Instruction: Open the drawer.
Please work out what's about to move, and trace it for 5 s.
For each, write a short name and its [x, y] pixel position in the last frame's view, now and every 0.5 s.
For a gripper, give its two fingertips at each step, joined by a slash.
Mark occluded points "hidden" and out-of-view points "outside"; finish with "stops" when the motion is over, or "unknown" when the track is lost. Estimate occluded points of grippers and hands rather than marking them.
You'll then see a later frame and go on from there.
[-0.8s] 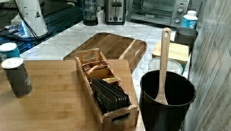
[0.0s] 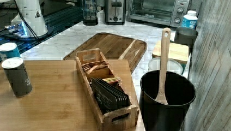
black robot gripper: outside outside [102, 27]/[107, 17] [93, 38]/[98, 27] [76, 49]/[82, 38] [70, 57]/[76, 46] [71, 62]/[78, 51] [69, 65]/[77, 57] [68, 67]/[75, 61] [70, 62]/[77, 59] [73, 56]/[82, 52]

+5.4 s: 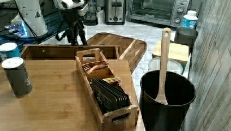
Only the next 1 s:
wooden drawer: [69, 64] [70, 59] [71, 55]
black robot gripper: [76, 50]/[86, 47] [79, 46]/[87, 43] [82, 41]/[88, 39]

